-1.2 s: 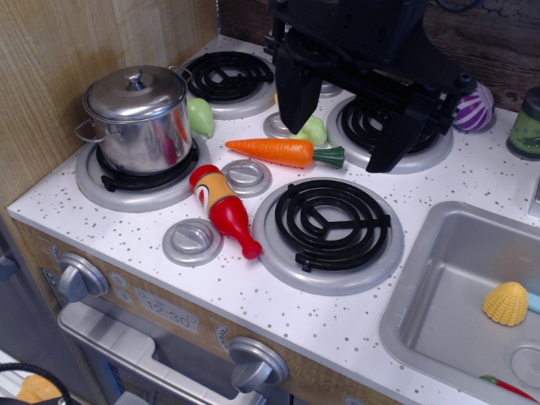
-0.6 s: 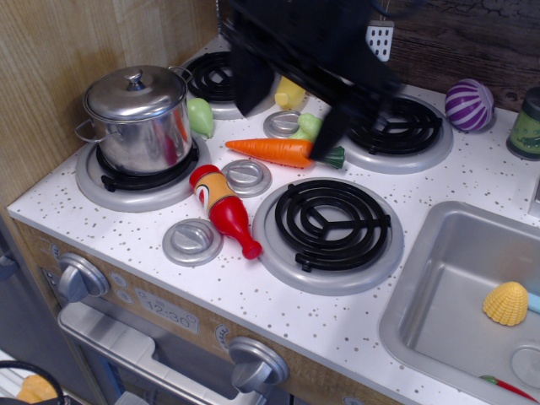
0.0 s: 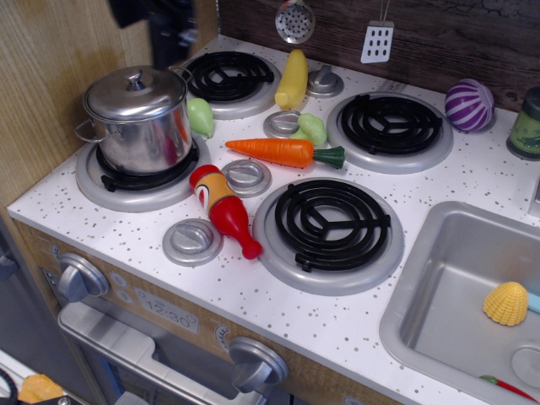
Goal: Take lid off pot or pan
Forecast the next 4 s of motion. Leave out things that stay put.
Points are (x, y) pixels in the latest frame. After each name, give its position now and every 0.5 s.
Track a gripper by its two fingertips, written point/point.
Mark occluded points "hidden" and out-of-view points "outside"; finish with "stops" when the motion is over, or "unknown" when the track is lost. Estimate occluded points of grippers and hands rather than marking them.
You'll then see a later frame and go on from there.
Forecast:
silver pot lid: (135, 92) (135, 92) (135, 92) (135, 92) (145, 85) (199, 86) (293, 127) (327, 182) (311, 202)
black robot gripper: (123, 26)/(165, 69) (113, 43)/(143, 73) (119, 59)/(139, 80) (125, 74)/(136, 87) (137, 74)/(146, 85) (192, 78)/(205, 87) (284, 119)/(302, 127) (315, 171)/(336, 181) (291, 183)/(327, 201)

